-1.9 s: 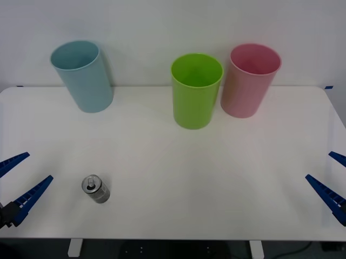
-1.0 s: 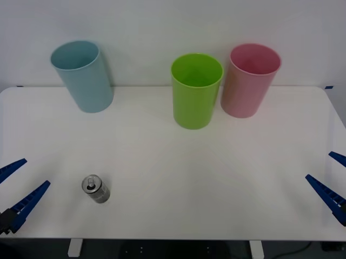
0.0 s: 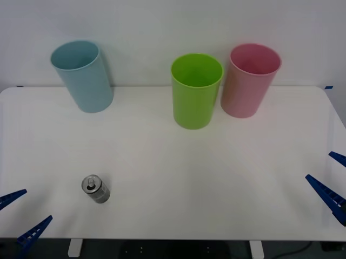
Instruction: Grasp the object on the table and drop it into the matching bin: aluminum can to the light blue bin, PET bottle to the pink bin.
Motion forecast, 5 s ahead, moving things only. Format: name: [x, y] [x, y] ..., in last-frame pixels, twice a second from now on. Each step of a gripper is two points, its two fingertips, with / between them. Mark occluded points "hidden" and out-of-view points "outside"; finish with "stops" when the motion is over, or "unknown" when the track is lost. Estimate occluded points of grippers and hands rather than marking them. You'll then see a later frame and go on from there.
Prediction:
aluminum can: [96, 189] [96, 189] [96, 189] [96, 189] [96, 189] [96, 189] [96, 189] [95, 188] [93, 186] [91, 181] [89, 169]
robot's left gripper: [48, 215]/[24, 191] [57, 221]/[33, 199] [72, 218]/[49, 196] [85, 212]/[62, 191] [97, 206]/[74, 186] [106, 199]/[84, 180] [112, 191]/[91, 173] [111, 188]/[94, 174] [103, 180]/[101, 179] [100, 175]/[99, 174] [98, 162]/[97, 161]

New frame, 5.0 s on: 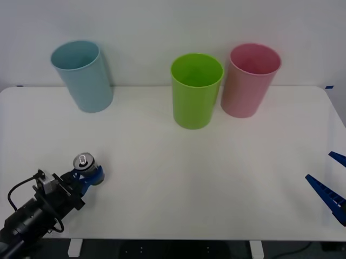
aluminum can: [89, 169] [89, 148] [79, 126] [69, 99] [57, 71] [44, 48] [44, 35] [51, 27] [53, 21] [52, 18] hidden
robot's left gripper: [98, 162]/[97, 161] [99, 143]/[97, 142] [86, 124]/[84, 123] [79, 92]/[78, 92] [62, 62]/[60, 62] [47, 40]/[46, 40] [48, 29]/[47, 29] [57, 24]/[55, 24] [57, 15]/[55, 15] [57, 14]/[53, 14] [72, 14]/[42, 15]

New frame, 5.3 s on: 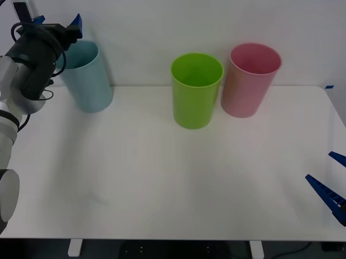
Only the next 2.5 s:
robot's left gripper: [75, 16]/[43, 17] [78, 23]/[48, 25] [78, 51]/[50, 48] [69, 88]/[45, 78] [55, 124]/[31, 105] [50, 156]/[27, 132]

